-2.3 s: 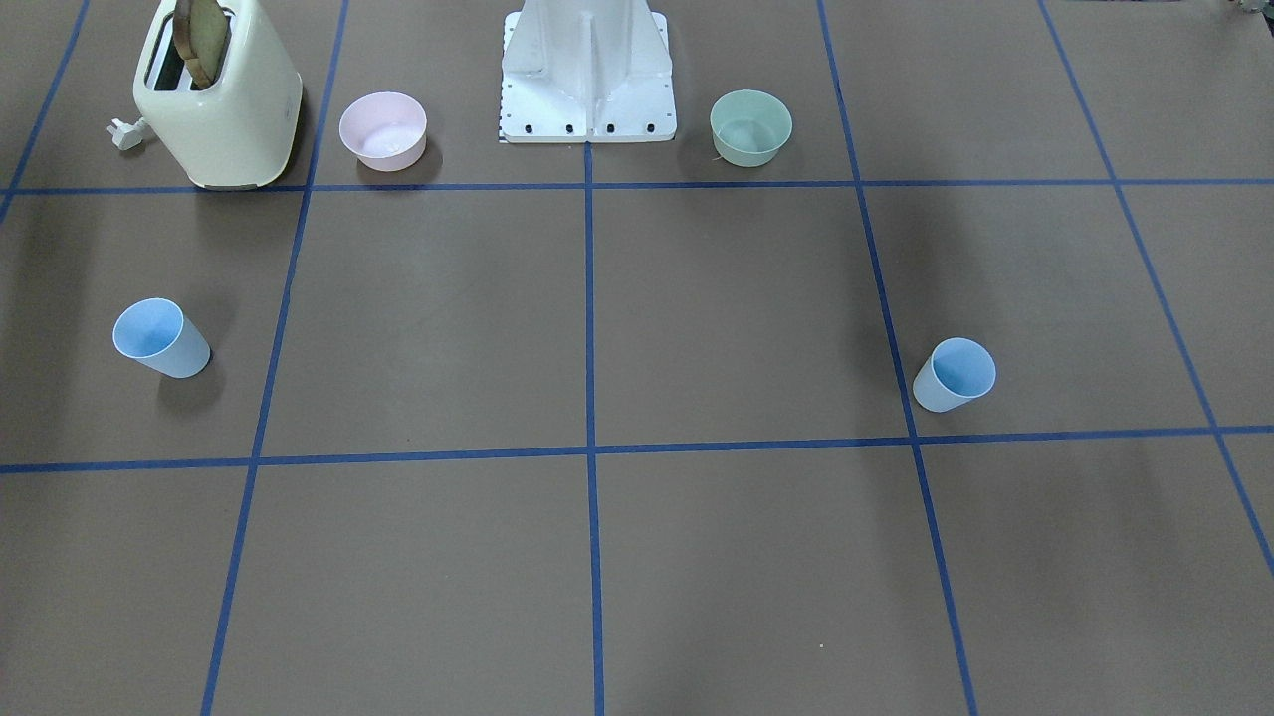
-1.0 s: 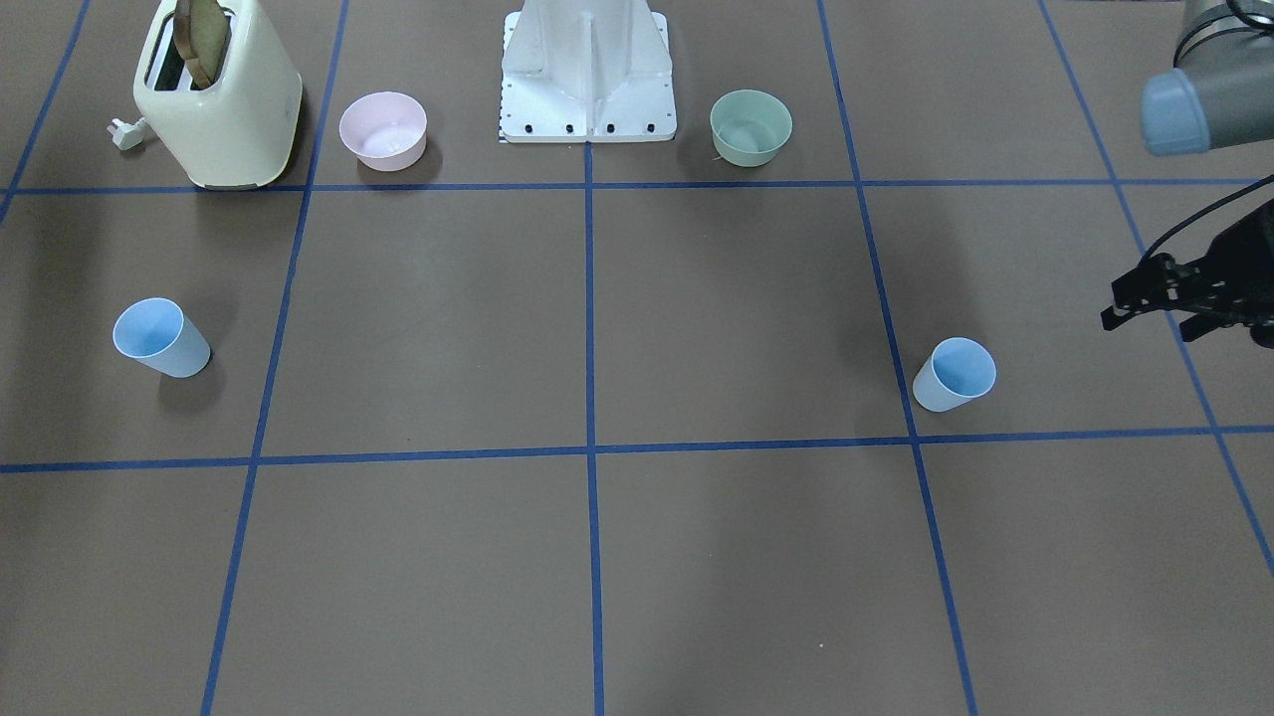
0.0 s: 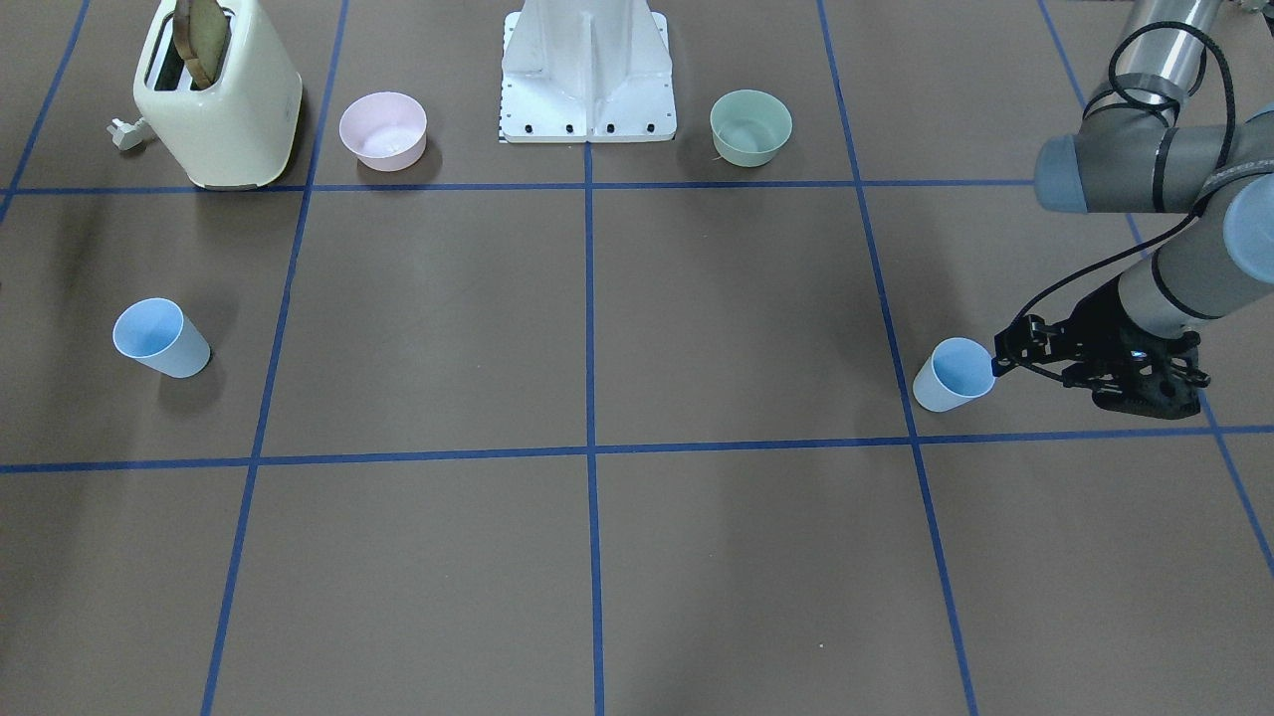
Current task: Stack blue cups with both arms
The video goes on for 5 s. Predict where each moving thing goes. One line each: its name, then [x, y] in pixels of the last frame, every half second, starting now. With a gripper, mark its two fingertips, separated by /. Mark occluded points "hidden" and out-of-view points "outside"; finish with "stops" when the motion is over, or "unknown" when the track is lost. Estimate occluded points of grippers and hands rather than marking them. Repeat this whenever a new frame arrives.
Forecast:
light blue cup: [953, 374] [953, 374] [953, 374] [953, 374] [923, 366] [889, 357] [809, 339] [702, 316] [641, 306] [605, 302] [596, 307]
robot's left gripper: [1062, 380]/[995, 368] [1030, 384]/[968, 374] [1016, 385]/[965, 376] [998, 383]/[957, 375] [969, 376]/[967, 376] [936, 365]/[935, 365] [816, 341]/[814, 341] [717, 314]/[716, 314] [664, 301]/[662, 301] [635, 299]/[633, 299] [626, 302]/[625, 302]
robot's right gripper: outside [36, 274]/outside [78, 281]/[2, 310] [118, 291]/[46, 318] [133, 295]/[64, 322] [149, 309]/[91, 334] [148, 324]/[96, 345] [144, 329]/[94, 349] [137, 334]/[106, 346] [126, 340]/[121, 342] [122, 348]/[120, 348]

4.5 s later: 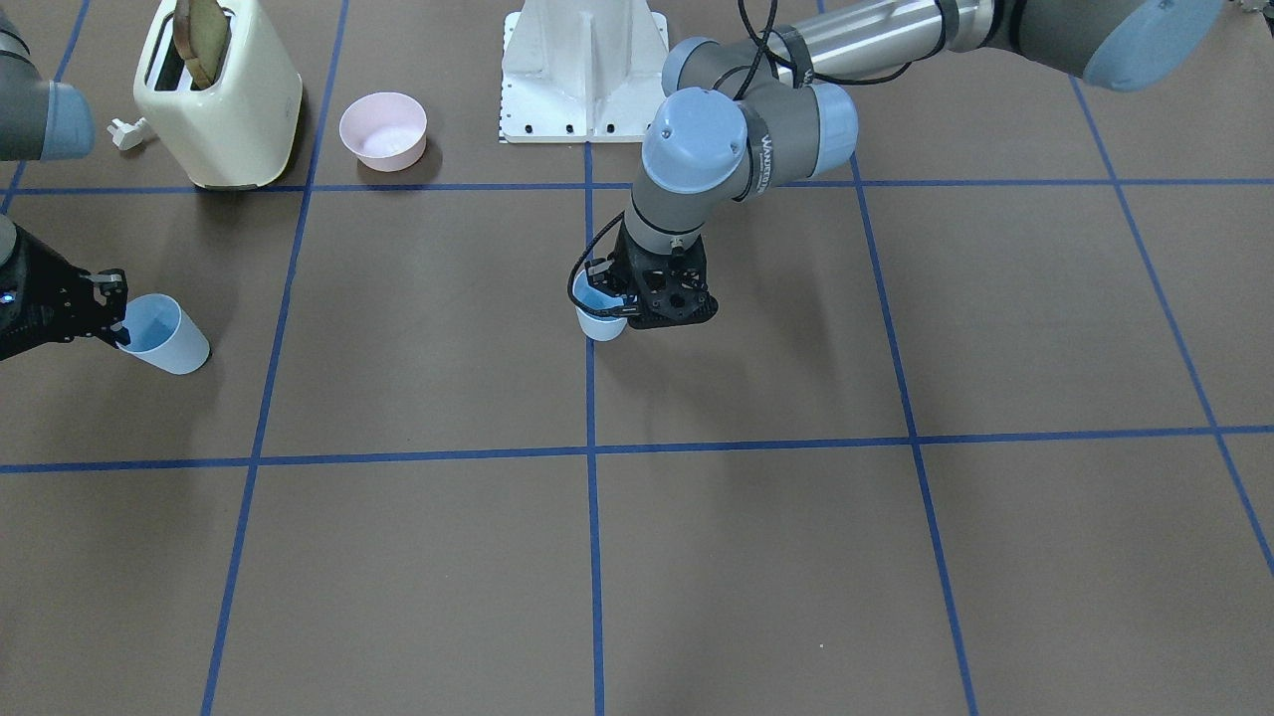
light blue cup: [161, 334] [158, 343] [200, 332] [249, 318] [302, 303] [432, 264] [504, 262] [571, 264] [588, 271] [599, 278] [597, 287]
robot's left gripper: [634, 299]/[632, 299] [626, 302]/[625, 303] [628, 310]/[616, 310] [656, 303]/[592, 304] [718, 314]/[648, 310] [804, 345]/[733, 335] [887, 366]/[816, 349] [913, 369]/[843, 350] stops
robot's right gripper: [126, 341]/[122, 342] [122, 348]/[120, 349] [126, 350]/[124, 351] [164, 338]/[161, 339] [260, 312]/[257, 313] [397, 274]/[395, 275] [500, 263]/[498, 264] [543, 270]/[541, 270] [565, 276]/[563, 277] stops

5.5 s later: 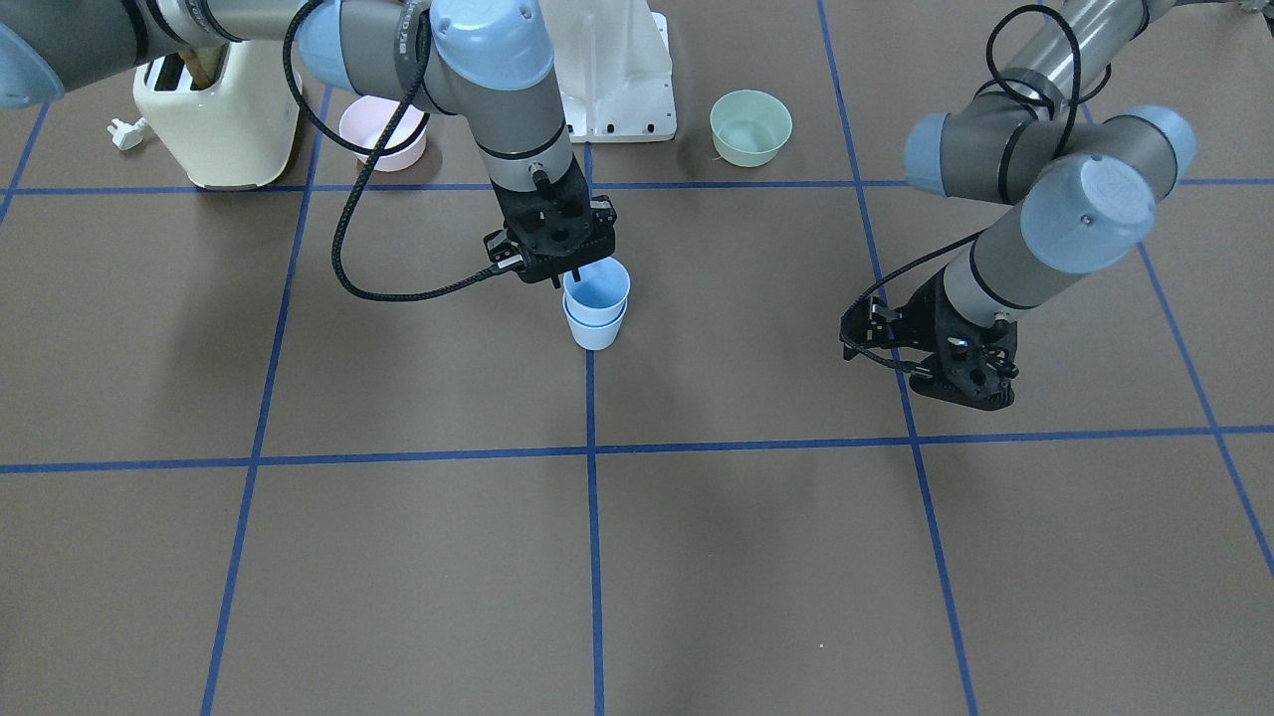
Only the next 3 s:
robot's left gripper: [919, 370]/[849, 352] [933, 375]/[862, 358] [1005, 390]/[929, 368] [1159, 404]/[1072, 374] outside/[1234, 373] outside outside
robot's right gripper: [570, 283]/[562, 285] [591, 273]/[525, 298] [419, 351]/[328, 366] [160, 430]/[50, 432] outside outside outside

